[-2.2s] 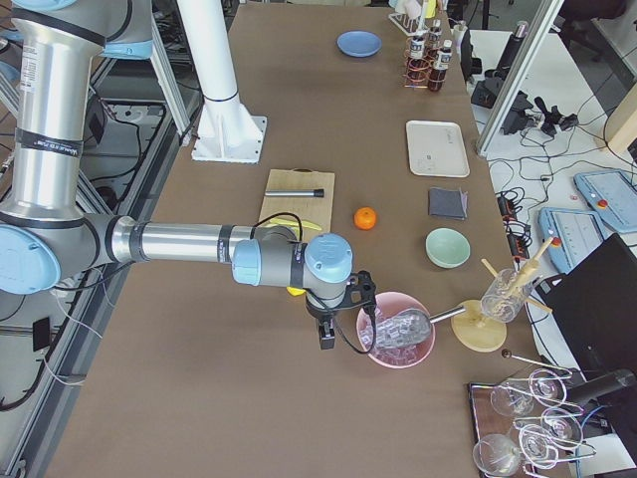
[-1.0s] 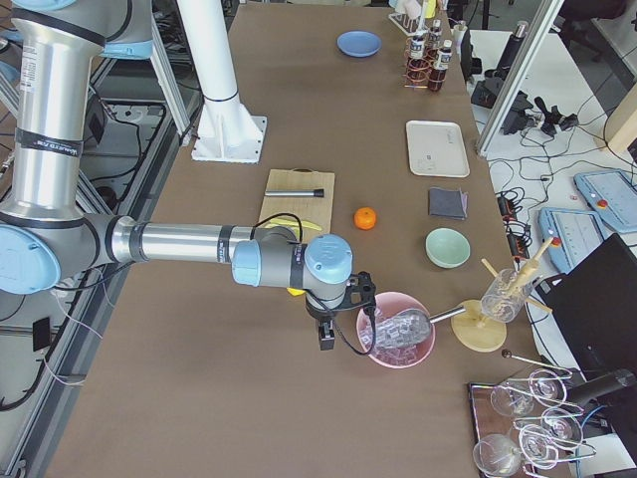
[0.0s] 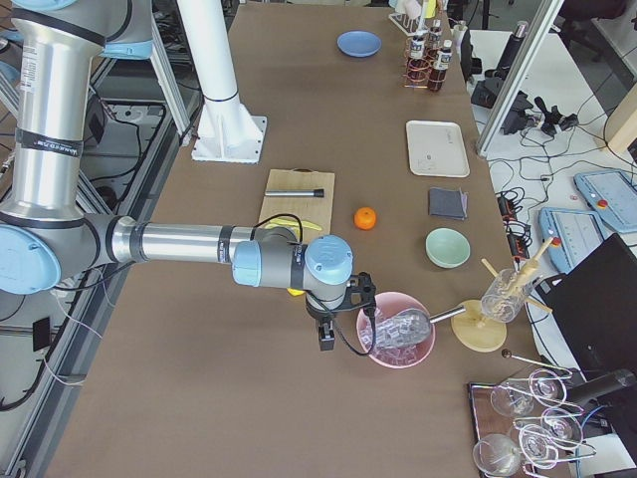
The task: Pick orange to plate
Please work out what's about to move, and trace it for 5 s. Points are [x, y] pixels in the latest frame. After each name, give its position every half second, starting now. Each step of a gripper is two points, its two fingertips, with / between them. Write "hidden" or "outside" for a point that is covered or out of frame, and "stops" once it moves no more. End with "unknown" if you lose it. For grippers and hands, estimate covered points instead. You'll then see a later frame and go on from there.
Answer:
robot's left gripper: outside/[345, 3] outside/[345, 2] outside/[341, 1] outside outside/[345, 5] [366, 14]/[364, 20] [366, 25]/[362, 32] [364, 29]/[361, 36] [363, 35]/[360, 41] [362, 40]/[361, 41] [367, 41]/[367, 41]
robot's right gripper: [319, 307]/[324, 342] [319, 307]/[323, 342] [321, 301]/[325, 336] [324, 272]/[332, 304] [342, 238]/[348, 267] [348, 223]/[353, 250] [349, 218]/[355, 244] [350, 215]/[356, 240] stops

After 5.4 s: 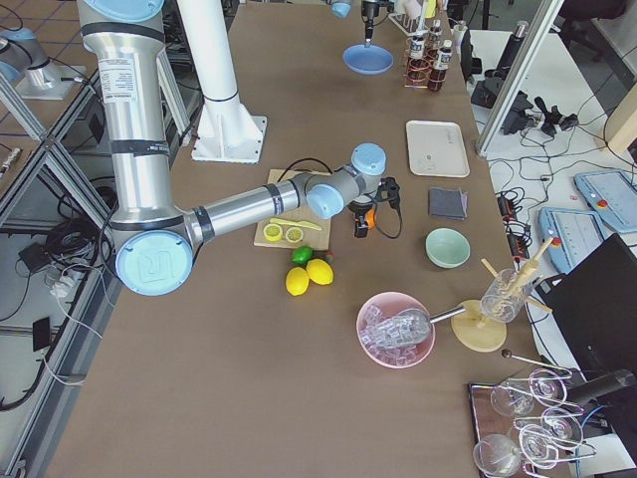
orange: [365, 218] [365, 218] [365, 218] [365, 218] [365, 218] [361, 196] [357, 172] [351, 151] [341, 140] [333, 133] [332, 135]
blue plate: [367, 59] [355, 86] [343, 113] [335, 133] stops
robot's left gripper: [360, 60]/[360, 60] [347, 96]/[347, 96] [335, 116]/[335, 116] [331, 120]/[331, 121] [332, 121]/[332, 121] [332, 118]/[333, 121] [337, 102]/[338, 107] [350, 75]/[350, 80] [353, 68]/[354, 73] stops
robot's right gripper: [354, 207]/[360, 231] [364, 203]/[371, 225] [367, 201]/[374, 222] [365, 203]/[372, 224] [364, 208]/[370, 227] [365, 208]/[370, 224] [367, 176]/[371, 192] [349, 139]/[349, 153] [335, 123]/[335, 136] [334, 126]/[333, 139] [332, 129]/[331, 142]

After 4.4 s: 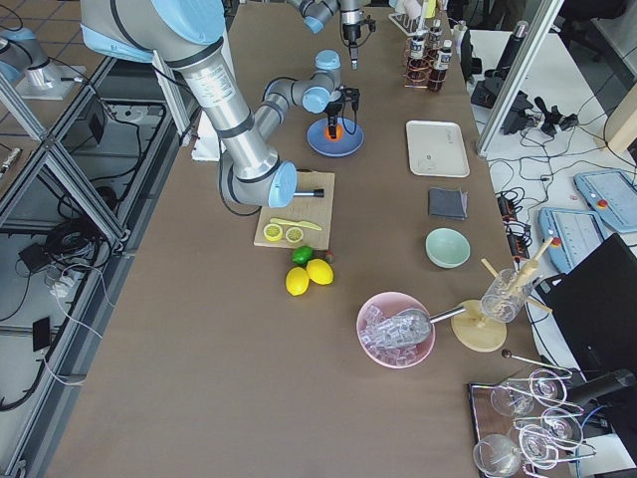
robot's left gripper: [352, 67]/[352, 72] [351, 67]/[352, 72] [351, 67]/[352, 71] [352, 65]/[354, 70] [362, 44]/[363, 48] [367, 15]/[365, 20] outside outside outside stops
robot's right gripper: [335, 125]/[334, 138] [333, 129]/[332, 141] [332, 129]/[331, 142] [333, 124]/[332, 140] [354, 130]/[354, 149] [366, 198]/[373, 221] [354, 289]/[366, 321] [348, 320]/[360, 355] stops

